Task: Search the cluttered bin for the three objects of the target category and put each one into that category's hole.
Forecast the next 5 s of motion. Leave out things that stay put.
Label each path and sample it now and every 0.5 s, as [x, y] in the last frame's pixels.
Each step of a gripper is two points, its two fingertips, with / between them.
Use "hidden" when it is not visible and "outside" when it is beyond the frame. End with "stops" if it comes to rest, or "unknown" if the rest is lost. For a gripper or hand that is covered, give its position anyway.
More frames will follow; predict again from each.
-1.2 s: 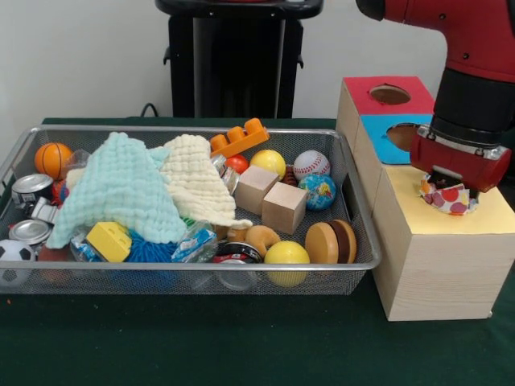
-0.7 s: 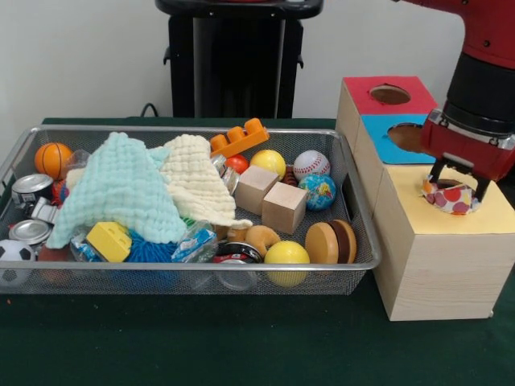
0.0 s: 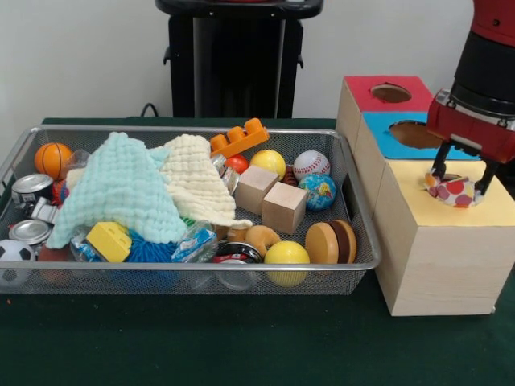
crumpled polka-dot paper: [453, 191] [460, 147] [464, 137] [463, 138] [462, 135] [468, 111] [472, 89] [474, 81] [462, 121] [478, 209] [479, 210]
wooden three-hole sorting box: [426, 199] [427, 180] [429, 175] [429, 176] [427, 174] [428, 162] [430, 151] [431, 147] [432, 169] [436, 201] [437, 201]
gripper: [461, 203]/[432, 191] [467, 168]/[438, 156] [471, 157]/[441, 144] [470, 157]/[440, 144] [468, 158]/[439, 146] [472, 135]/[442, 122] [474, 116]/[445, 103] [476, 109]/[447, 97] [476, 106]/[447, 94] [473, 67]/[473, 67] [466, 52]/[466, 52]

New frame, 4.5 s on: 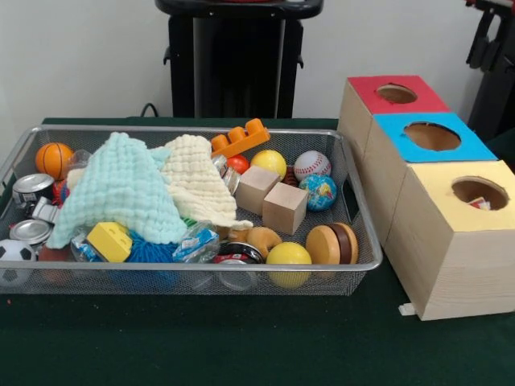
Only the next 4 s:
gripper: [471, 74]/[471, 74] [469, 53]/[469, 53] [432, 24]/[432, 24] outside outside [284, 25]/[284, 25] [279, 52]/[279, 52] [257, 92]/[257, 92] [255, 111]/[255, 111]

